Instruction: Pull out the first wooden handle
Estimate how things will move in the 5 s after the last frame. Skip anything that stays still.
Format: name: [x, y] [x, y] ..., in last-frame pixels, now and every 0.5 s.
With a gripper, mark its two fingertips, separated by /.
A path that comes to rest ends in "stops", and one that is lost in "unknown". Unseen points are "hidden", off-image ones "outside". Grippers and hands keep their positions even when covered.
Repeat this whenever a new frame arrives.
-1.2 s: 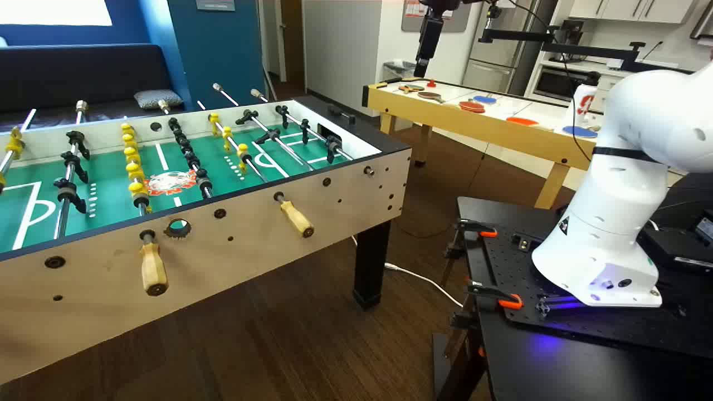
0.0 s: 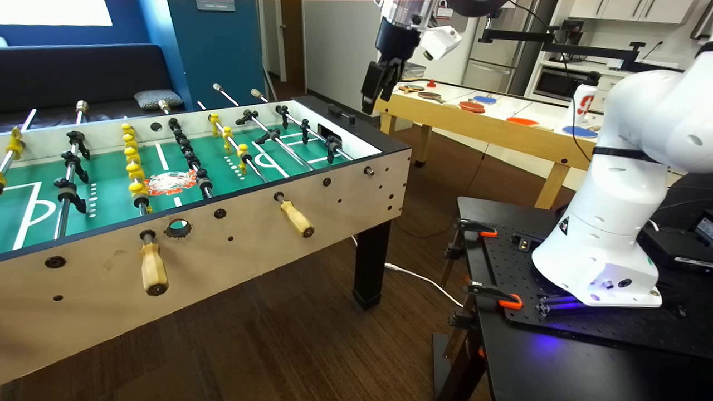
wooden foosball rod handle: [296, 218] [296, 218] [296, 218] [296, 218] [296, 218] [296, 218] [296, 218] [296, 218] [296, 218] [300, 223] [306, 231]
gripper: [383, 98]/[368, 110] [366, 145]/[344, 156] [365, 153]/[343, 163] [348, 176]/[318, 180] [332, 193]/[301, 196] [324, 199]/[293, 202] [321, 203]/[290, 206] [312, 214]/[286, 217] [303, 220]/[289, 222] [304, 222]/[290, 224] [311, 231]/[297, 233]

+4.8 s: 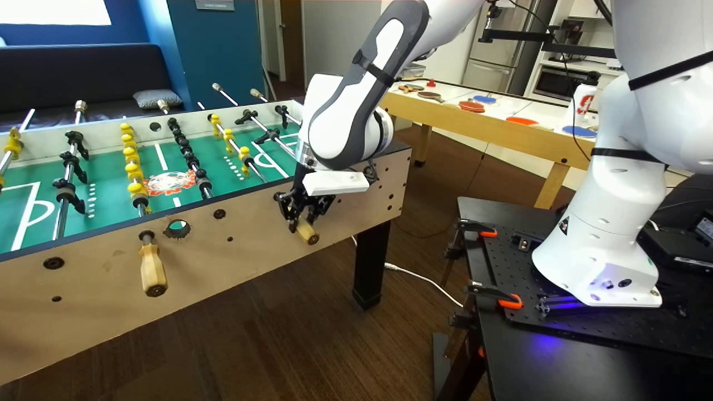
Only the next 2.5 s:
wooden foosball rod handle: [302, 226] [313, 240] [329, 260] [338, 270] stops
gripper: [307, 226]/[293, 229] [318, 239]/[303, 243] [332, 258]/[318, 263] [340, 269]/[327, 276] [351, 282]/[326, 298] [352, 249]/[320, 268]

